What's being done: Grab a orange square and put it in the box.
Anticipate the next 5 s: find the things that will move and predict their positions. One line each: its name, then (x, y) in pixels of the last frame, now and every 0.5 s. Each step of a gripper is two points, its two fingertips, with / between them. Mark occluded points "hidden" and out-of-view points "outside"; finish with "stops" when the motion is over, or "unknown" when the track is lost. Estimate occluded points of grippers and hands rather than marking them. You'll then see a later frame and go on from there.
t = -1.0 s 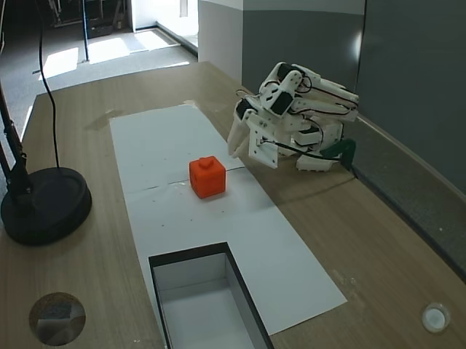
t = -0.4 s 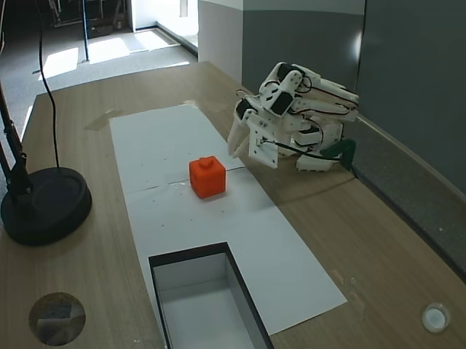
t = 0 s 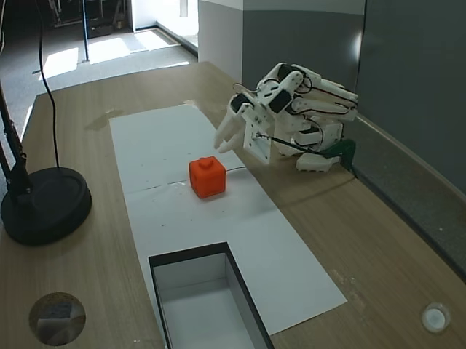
orange cube: (208, 177) (208, 177) (208, 177) (208, 177) (194, 167) (171, 151) (155, 169) (180, 211) (220, 256) (210, 267) (204, 294)
white robot gripper: (216, 147)/(220, 151) (208, 81)/(225, 113) (189, 142)/(228, 148) (187, 165)/(225, 164) (178, 166)/(211, 161) (164, 153)/(190, 145) (147, 171)/(180, 163) (169, 216)/(203, 206) (215, 265)/(239, 249) (202, 269)/(229, 257) (190, 239)/(220, 236)

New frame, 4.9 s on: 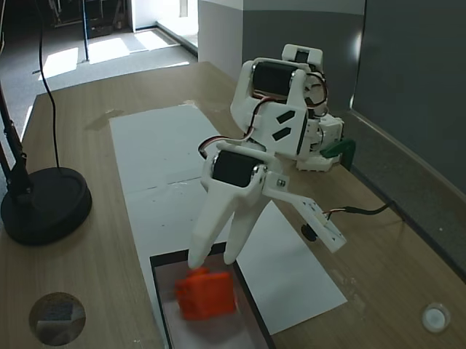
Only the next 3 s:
orange cube: (206, 294) (198, 291) stops
white robot gripper: (194, 267)/(229, 262) (173, 128)/(187, 131) (211, 13)/(212, 19) (232, 29)/(232, 34) (238, 65)/(239, 70) (234, 114)/(236, 118) (230, 154)/(234, 157)

